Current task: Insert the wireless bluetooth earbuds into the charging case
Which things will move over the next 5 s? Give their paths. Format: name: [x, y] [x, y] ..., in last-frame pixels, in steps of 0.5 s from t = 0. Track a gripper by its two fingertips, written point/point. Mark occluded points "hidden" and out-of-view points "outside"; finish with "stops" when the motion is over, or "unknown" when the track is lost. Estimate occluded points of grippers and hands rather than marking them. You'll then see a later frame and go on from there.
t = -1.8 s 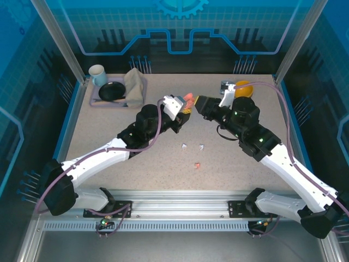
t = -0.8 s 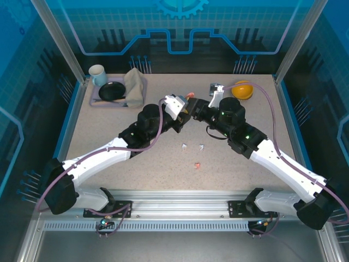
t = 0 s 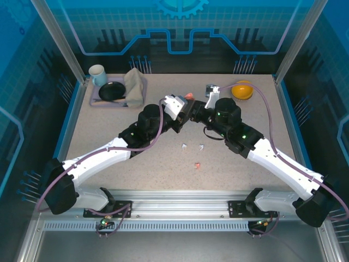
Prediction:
pink charging case: [187, 102] [187, 103] [187, 103] [183, 101] [176, 102] [169, 102] [167, 102] stops
pink earbud: hidden hidden hidden [186, 101] [179, 101] [173, 101] [170, 101] stops
robot's left gripper: [187, 106]/[190, 109] [187, 108]/[190, 110] [187, 108]/[190, 111] [185, 106]/[188, 108] [173, 108]/[177, 110] [170, 108]/[173, 110] [165, 108]/[169, 110] stops
robot's right gripper: [184, 102]/[187, 103] [183, 103]/[188, 104] [184, 103]/[191, 104] [192, 103]/[204, 106] [199, 148]/[213, 152] [195, 156]/[208, 157] [192, 160]/[202, 161] [193, 162]/[202, 163] stops

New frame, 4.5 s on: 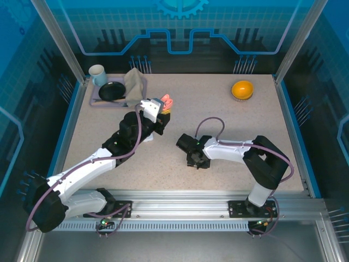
pink charging case: [166, 103] [166, 103] [166, 103] [167, 103] [167, 104] [167, 105] [171, 107] [177, 108] [182, 109] stops
pink earbud: [169, 102] [169, 102] [170, 103] [170, 103] [170, 103] [171, 105] [174, 107] [180, 108] [185, 109] hidden hidden
robot's left gripper: [165, 108]/[169, 110] [165, 108]/[169, 110] [165, 108]/[169, 110] [166, 109]/[169, 111] [166, 109]/[169, 111] [166, 109]/[169, 111] [172, 118]/[175, 120] [181, 118]/[184, 120] [185, 114]/[187, 117] stops
robot's right gripper: [194, 163]/[202, 164] [195, 163]/[201, 164] [195, 164]/[201, 164] [196, 164]/[201, 164] [199, 164]/[203, 164] [203, 153]/[207, 154] [208, 117]/[213, 118] [198, 97]/[202, 97] [189, 97]/[193, 96] [189, 97]/[193, 96] [189, 101]/[193, 99]

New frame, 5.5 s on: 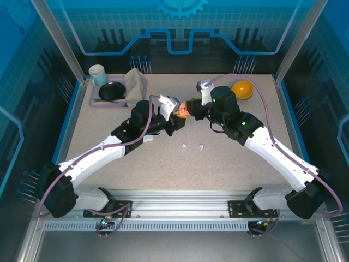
robot's right gripper: [188, 102]/[192, 101] [186, 105]/[190, 103] [186, 105]/[190, 103] [190, 101]/[194, 100] [190, 104]/[194, 102] [187, 107]/[191, 104] [186, 107]/[196, 102] [190, 100]/[202, 96] [188, 82]/[199, 83] [188, 105]/[197, 104] [205, 131]/[217, 133]

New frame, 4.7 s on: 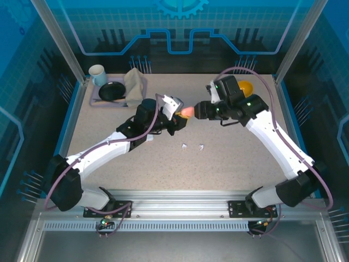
pink charging case: [188, 112] [190, 109] [193, 106] hidden [187, 111] hidden hidden [187, 111] stops
robot's left gripper: [186, 115]/[188, 118] [191, 112]/[194, 114] [192, 111]/[195, 111] [181, 117]/[188, 116] [169, 112]/[179, 110] [144, 121]/[152, 111] [135, 130]/[139, 114] [138, 129]/[141, 112] [121, 120]/[121, 101] [101, 123]/[101, 103] [100, 123]/[102, 103]
robot's right gripper: [197, 112]/[208, 112] [202, 137]/[214, 139] [207, 131]/[220, 136] [207, 127]/[220, 133] [205, 112]/[218, 121] [199, 119]/[205, 130] [179, 118]/[184, 128] [171, 118]/[176, 128] [162, 122]/[172, 130] [151, 128]/[165, 131] [143, 138]/[158, 136]

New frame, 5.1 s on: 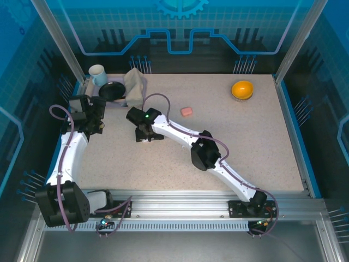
white charging case: [147, 137] [147, 137] [147, 137] [147, 137] [150, 133] [152, 130] [152, 130] [152, 130] [152, 130] [154, 131] [163, 132]
robot's left gripper: [100, 123]/[103, 103] [102, 123]/[104, 103] [103, 123]/[106, 103] [105, 123]/[108, 104] [108, 123]/[113, 105] [124, 126]/[132, 109] [115, 121]/[123, 104] [113, 121]/[121, 103] [114, 121]/[121, 104] [115, 121]/[122, 104] [120, 125]/[127, 108]
robot's right gripper: [143, 139]/[158, 137] [143, 140]/[157, 138] [144, 140]/[157, 138] [144, 139]/[157, 137] [150, 131]/[158, 130] [166, 127]/[176, 126] [144, 126]/[158, 121] [147, 135]/[160, 128] [147, 134]/[158, 129] [148, 133]/[158, 129] [163, 131]/[173, 129]

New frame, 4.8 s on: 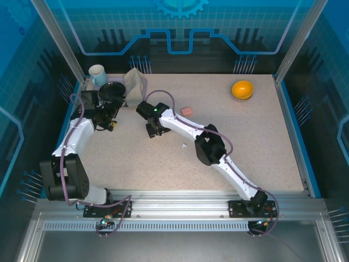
white charging case: [157, 132] [173, 133] [182, 131] [180, 129] [179, 128] [178, 127] [178, 126] [178, 125] [178, 124] stops
robot's left gripper: [116, 121]/[123, 104] [130, 130]/[139, 114] [149, 138]/[158, 125] [164, 135]/[172, 126] [170, 136]/[177, 129] [174, 134]/[179, 128] [175, 131]/[179, 127] [177, 128]/[178, 126] [177, 128]/[178, 126] [174, 129]/[178, 124] [173, 125]/[176, 121]
robot's right gripper: [154, 134]/[164, 130] [177, 129]/[187, 130] [178, 131]/[187, 135] [174, 127]/[183, 133] [174, 125]/[182, 131] [173, 123]/[180, 130] [173, 122]/[180, 129] [173, 121]/[180, 128] [173, 121]/[181, 128] [174, 119]/[181, 126] [172, 118]/[179, 125]

